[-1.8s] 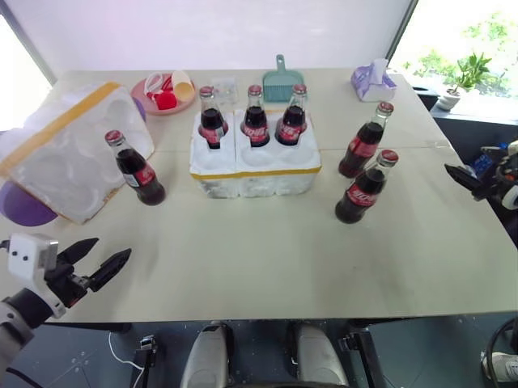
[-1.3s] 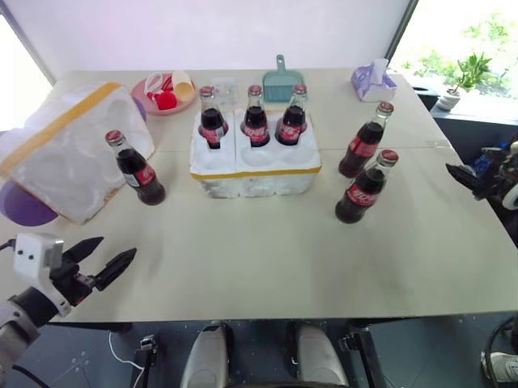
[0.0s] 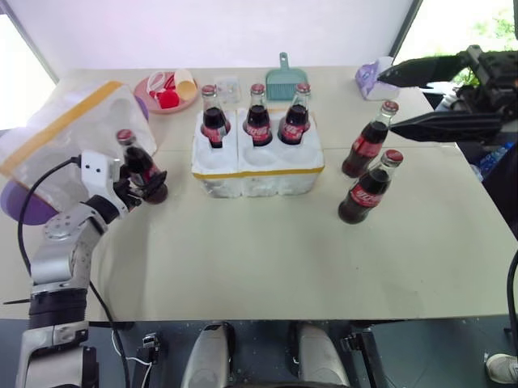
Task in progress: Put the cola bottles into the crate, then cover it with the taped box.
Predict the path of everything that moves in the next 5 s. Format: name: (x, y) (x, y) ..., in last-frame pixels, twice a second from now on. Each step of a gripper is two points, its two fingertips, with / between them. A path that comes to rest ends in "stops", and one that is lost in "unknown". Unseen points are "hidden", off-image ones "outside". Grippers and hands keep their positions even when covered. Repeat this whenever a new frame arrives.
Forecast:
glass cola bottle: (143, 169) (160, 112) (202, 122) (216, 139) (217, 144) (217, 145) (217, 145) (213, 146) stops
glass cola bottle: (367, 190) (371, 191) (372, 191) (372, 191) (370, 191) (369, 191) (369, 191) (366, 160) (298, 112) (257, 135) (258, 142)
left gripper: (143, 162)/(167, 172) (168, 111)/(189, 127) (210, 123)/(225, 140) (212, 130)/(234, 151) (220, 159)/(233, 192) (235, 174)/(246, 212) (246, 173)/(259, 210) (237, 172)/(252, 207) (217, 162)/(238, 193) (205, 154)/(230, 183) (210, 152)/(235, 181)
right gripper: (376, 78)/(389, 128) (372, 90)/(377, 137) (373, 99)/(371, 142) (391, 93)/(381, 133) (415, 156)/(393, 180) (407, 190)/(380, 203) (380, 191)/(350, 201) (360, 163)/(332, 172) (293, 120)/(268, 130) (255, 128)/(235, 150) (333, 126)/(310, 146)

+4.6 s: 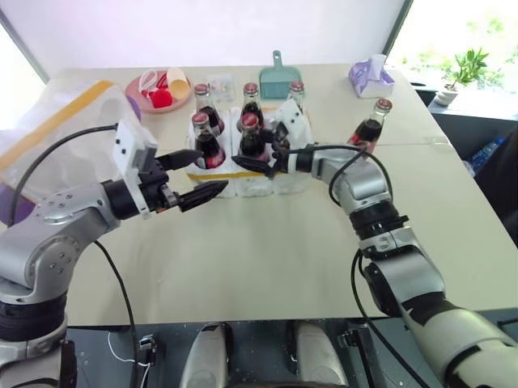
glass cola bottle: (362, 141) (369, 142) (370, 142) (367, 142) (363, 99) (335, 101) (309, 128) (298, 139) (293, 139) (298, 140) (300, 139)
white foam box with yellow tape: (66, 151) (73, 148) (74, 148) (69, 149) (68, 150) (68, 150) (68, 150) (68, 150) (62, 154) (65, 141) (66, 91)
left gripper: (203, 153)/(228, 182) (212, 151)/(236, 181) (219, 147)/(241, 178) (219, 145)/(242, 177) (218, 146)/(241, 178) (216, 147)/(240, 178) (202, 151)/(226, 181) (110, 154)/(138, 188) outside (4, 185)/(24, 206) (24, 150)/(37, 167)
right gripper: (250, 133)/(231, 158) (354, 124)/(329, 143) (398, 135)/(369, 145) (377, 137)/(353, 145) (352, 100)/(329, 109) (324, 103)/(302, 114) (305, 124)/(284, 142) (341, 105)/(327, 134) (375, 67)/(372, 110) (369, 64)/(365, 109) (377, 85)/(371, 127)

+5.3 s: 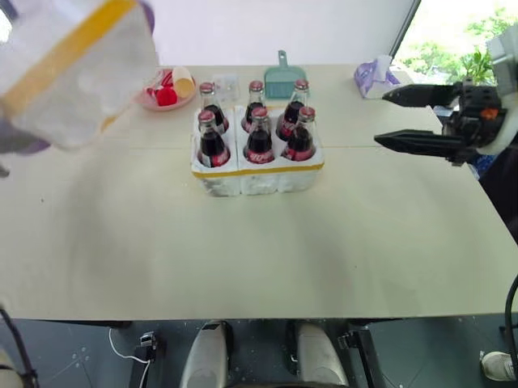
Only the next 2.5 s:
white foam box with yellow tape: (66, 61) (209, 42) (257, 86) (260, 101) (259, 112) (258, 118)
left gripper: (36, 129)/(44, 143) (146, 60)/(149, 71) (177, 86)/(179, 96) (156, 113)/(163, 131) (127, 141)/(141, 169) (109, 158)/(127, 192)
right gripper: (382, 97)/(374, 138) (389, 107)/(377, 144) (396, 105)/(382, 140) (398, 117)/(383, 151) (399, 133)/(384, 164) (400, 142)/(384, 172)

